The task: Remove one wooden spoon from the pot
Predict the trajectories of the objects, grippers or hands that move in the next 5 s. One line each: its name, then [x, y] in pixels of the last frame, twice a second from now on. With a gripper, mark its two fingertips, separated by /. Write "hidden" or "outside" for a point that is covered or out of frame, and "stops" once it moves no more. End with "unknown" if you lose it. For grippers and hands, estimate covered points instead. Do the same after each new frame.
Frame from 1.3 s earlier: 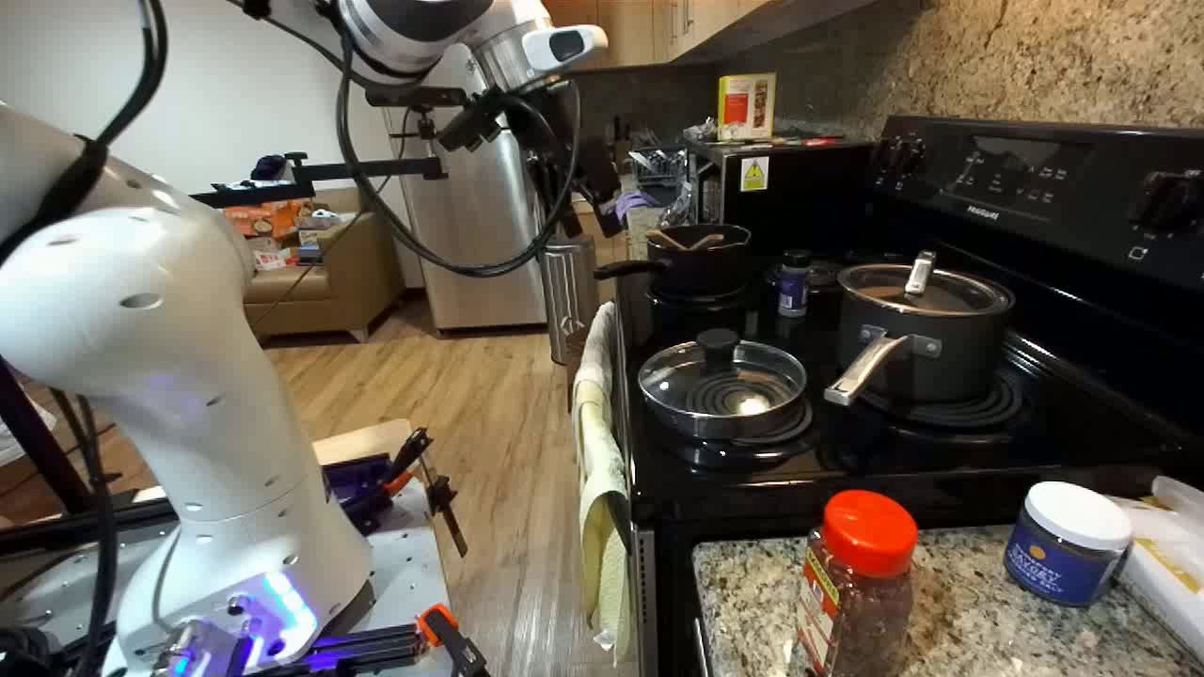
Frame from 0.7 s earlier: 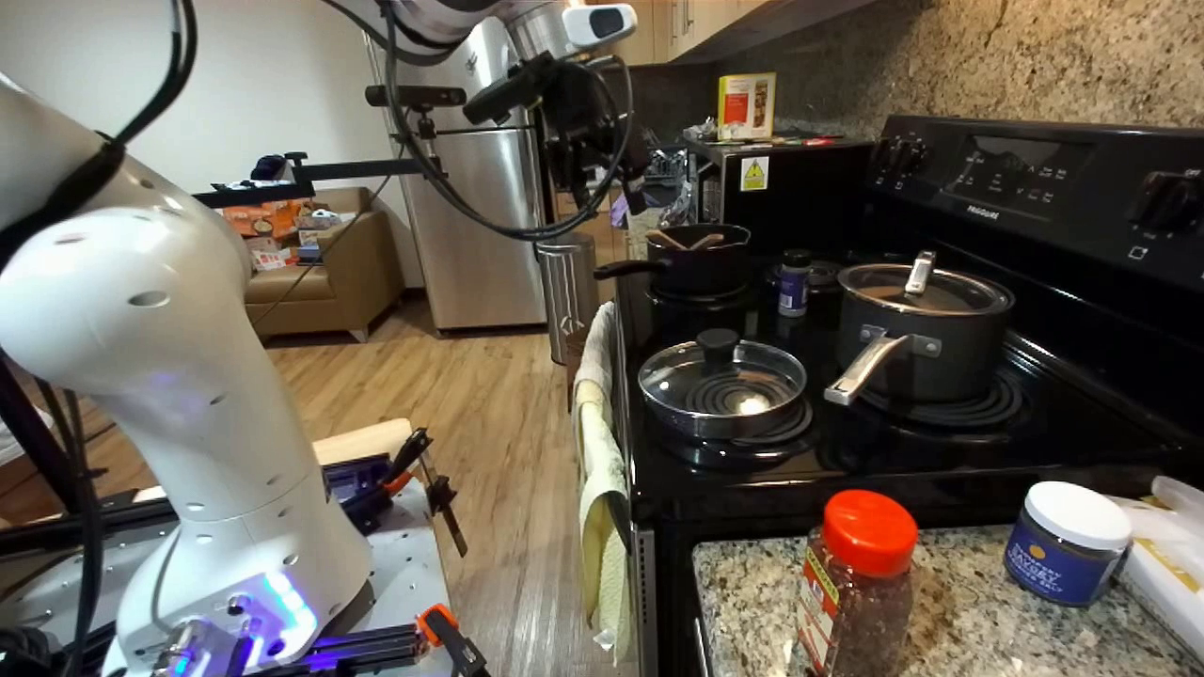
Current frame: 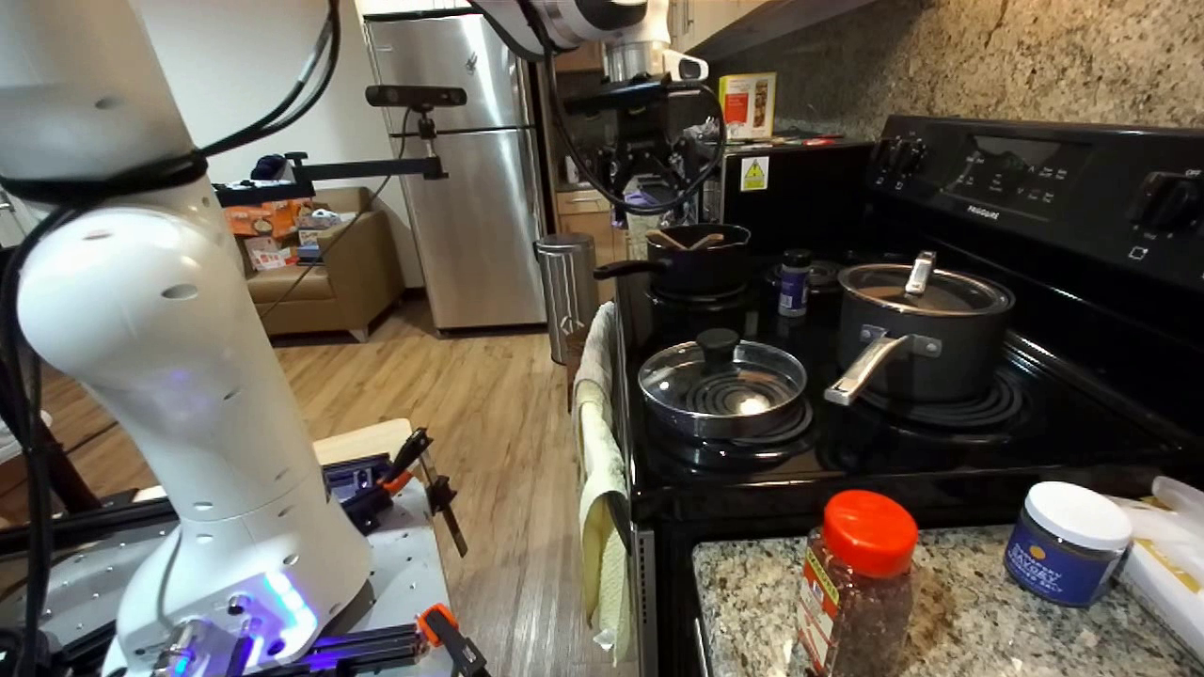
slotted wooden spoon: [689, 254] [689, 254] [689, 254] [689, 254] [689, 254] [689, 253] [699, 223] [718, 185] [736, 197] [748, 226] [742, 264]
gripper: [677, 219]/[624, 221] [663, 223]/[613, 225] [685, 229]/[636, 233] [697, 242]/[651, 244] [687, 248]/[662, 249] [683, 248]/[667, 248] [692, 228]/[677, 229] [709, 188]/[692, 191] [715, 197]/[700, 198] [695, 264]/[684, 259] [677, 299]/[669, 292]

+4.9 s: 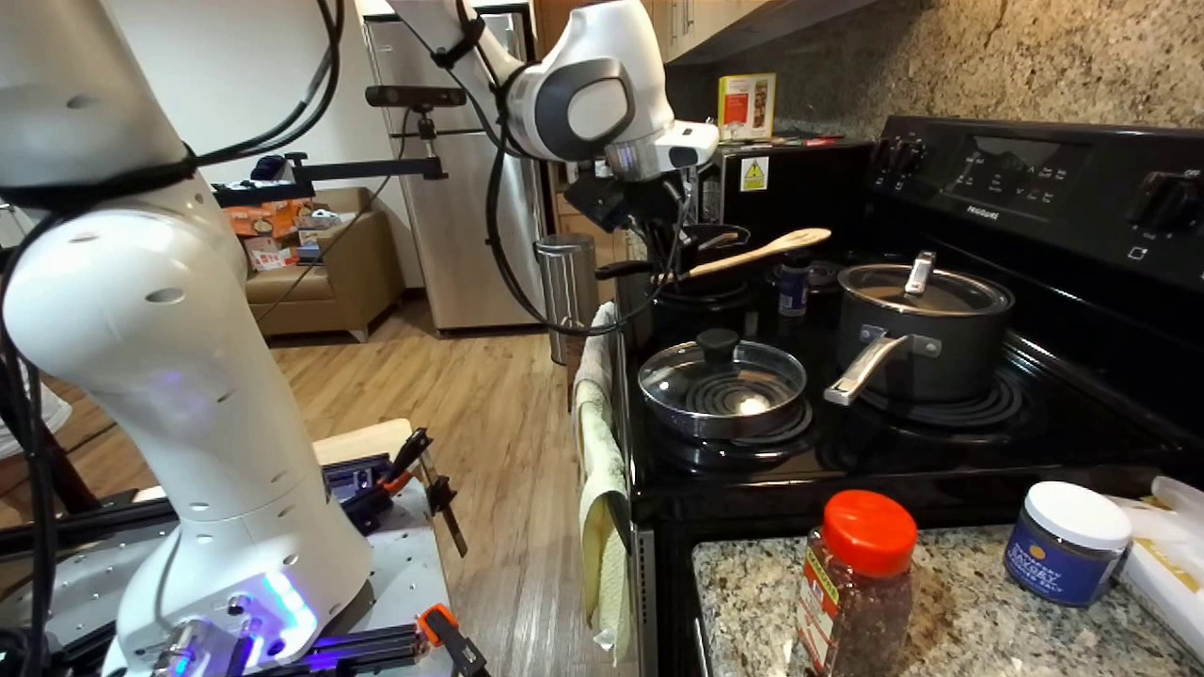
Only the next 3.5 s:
slotted wooden spoon: [747, 254] [727, 291] [734, 309] [743, 327] [747, 335] stops
gripper: [684, 290]/[675, 283] [659, 317]/[653, 310] [665, 335]/[660, 326] [669, 345]/[667, 335] [672, 348]/[669, 327] [673, 329]/[664, 306] [639, 255]/[624, 249] [617, 200]/[589, 204]

